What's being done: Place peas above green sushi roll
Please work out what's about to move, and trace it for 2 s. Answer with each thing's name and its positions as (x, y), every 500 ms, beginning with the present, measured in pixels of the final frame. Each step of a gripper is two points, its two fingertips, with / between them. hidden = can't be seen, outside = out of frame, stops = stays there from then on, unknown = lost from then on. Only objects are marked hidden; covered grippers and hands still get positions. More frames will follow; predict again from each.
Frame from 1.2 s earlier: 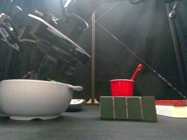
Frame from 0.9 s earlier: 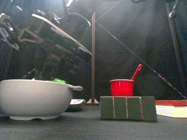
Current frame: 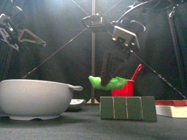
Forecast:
green pea pod: (108, 83) (116, 95) (117, 100) (116, 103) (116, 105)
robot's right gripper: (103, 76)/(106, 76) (112, 89)/(113, 87) (113, 95)/(115, 93) (111, 97)/(113, 96) (111, 97)/(112, 95)

